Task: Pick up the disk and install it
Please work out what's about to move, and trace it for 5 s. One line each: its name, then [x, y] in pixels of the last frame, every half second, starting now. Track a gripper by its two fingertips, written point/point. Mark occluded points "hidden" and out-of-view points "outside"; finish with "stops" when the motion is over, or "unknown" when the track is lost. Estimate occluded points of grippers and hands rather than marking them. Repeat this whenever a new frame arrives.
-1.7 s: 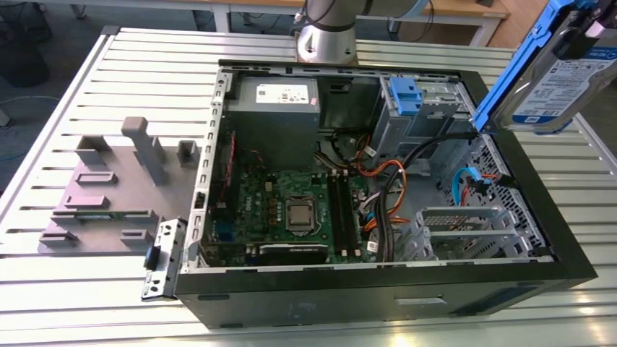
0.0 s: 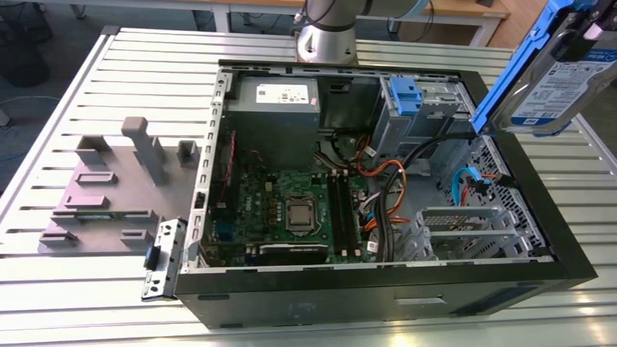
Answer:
hard disk in blue caddy: [555, 70] [555, 71] [554, 72] [553, 72] [553, 73] [552, 76] [554, 80] [555, 83] [555, 87] [555, 90] [554, 93]
gripper: [549, 38]/[564, 54] [548, 38]/[563, 54] [547, 39]/[562, 55] [545, 39]/[560, 55] [543, 40]/[558, 57] [543, 43]/[558, 60] [544, 47]/[559, 64] [543, 50]/[558, 67] [543, 53]/[559, 71] [543, 56]/[558, 74] [541, 57]/[556, 76]

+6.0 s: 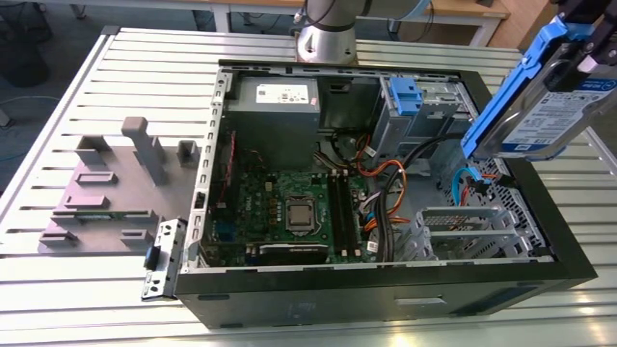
hard disk in blue caddy: [553, 98] [555, 102] [556, 105] [557, 107] [559, 110] [560, 112] [561, 114] [563, 116] [564, 118] [566, 120] [567, 122]
gripper: [544, 64]/[559, 84] [545, 67]/[560, 86] [546, 69]/[562, 90] [548, 72]/[563, 93] [549, 74]/[565, 95] [550, 76]/[566, 97] [551, 78]/[567, 99] [552, 80]/[568, 101] [553, 81]/[570, 103] [555, 83]/[571, 105] [556, 85]/[572, 107]

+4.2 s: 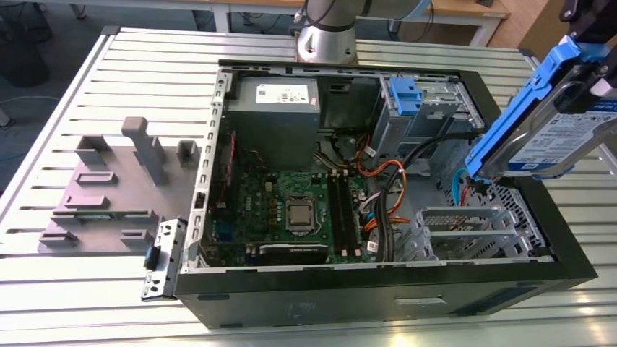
hard disk in blue caddy: [565, 119] [566, 121] [567, 123] [569, 125] [570, 127] [571, 130] [572, 133] [574, 136] [574, 138] [573, 141] [572, 145]
gripper: [554, 82]/[570, 104] [555, 84]/[572, 106] [556, 86]/[573, 108] [557, 88]/[574, 110] [558, 90]/[575, 112] [559, 92]/[577, 115] [561, 95]/[579, 118] [563, 99]/[581, 122] [563, 101]/[581, 125] [561, 104]/[578, 128] [559, 108]/[577, 132]

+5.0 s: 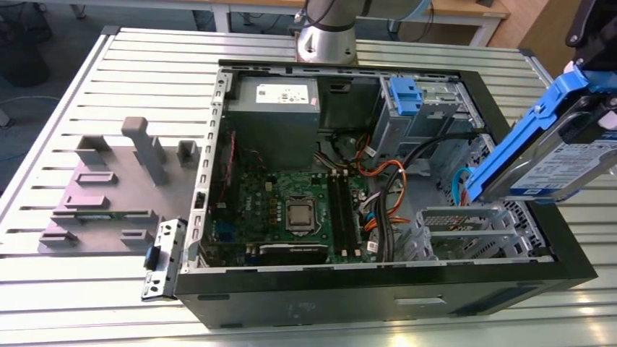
hard disk in blue caddy: [572, 145] [570, 148] [568, 151] [565, 154] [562, 157] [559, 160] [558, 161] [557, 162] [553, 162] [548, 163] [543, 164]
gripper: [559, 108]/[577, 132] [559, 111]/[577, 136] [560, 115]/[578, 141] [560, 119]/[578, 145] [555, 122]/[573, 148] [550, 123]/[567, 149] [549, 123]/[567, 149] [548, 124]/[566, 150] [546, 126]/[563, 152] [543, 128]/[559, 154] [538, 128]/[553, 154]

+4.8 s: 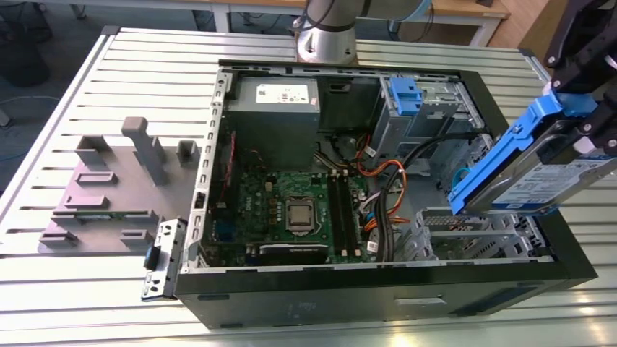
hard disk in blue caddy: [546, 163] [540, 165] [535, 167] [531, 168] [528, 171] [524, 174] [521, 177] [517, 180] [513, 183] [510, 184] [507, 185]
gripper: [539, 126]/[555, 152] [535, 130]/[551, 156] [531, 132]/[546, 158] [528, 134]/[542, 160] [525, 138]/[539, 163] [522, 142]/[536, 167] [519, 145]/[532, 170] [515, 149]/[528, 174] [512, 152]/[525, 177] [509, 154]/[522, 179] [505, 156]/[518, 181]

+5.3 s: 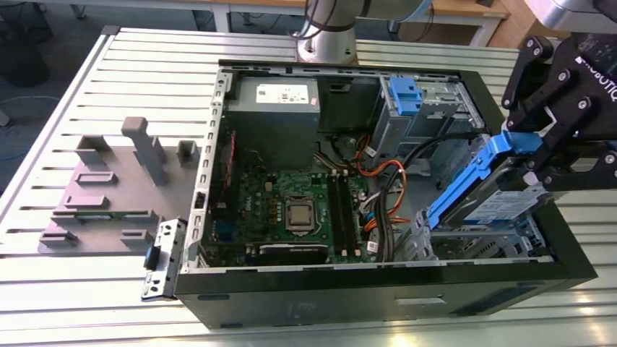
hard disk in blue caddy: [504, 186] [501, 187] [499, 188] [497, 188] [495, 187] [493, 187] [492, 188] [490, 189] [489, 191] stops
gripper: [504, 158]/[516, 182] [502, 160]/[514, 184] [500, 161]/[511, 185] [497, 161]/[508, 185] [495, 160]/[507, 184] [493, 160]/[504, 184] [491, 163]/[501, 186] [489, 165]/[500, 188] [487, 167]/[498, 190] stops

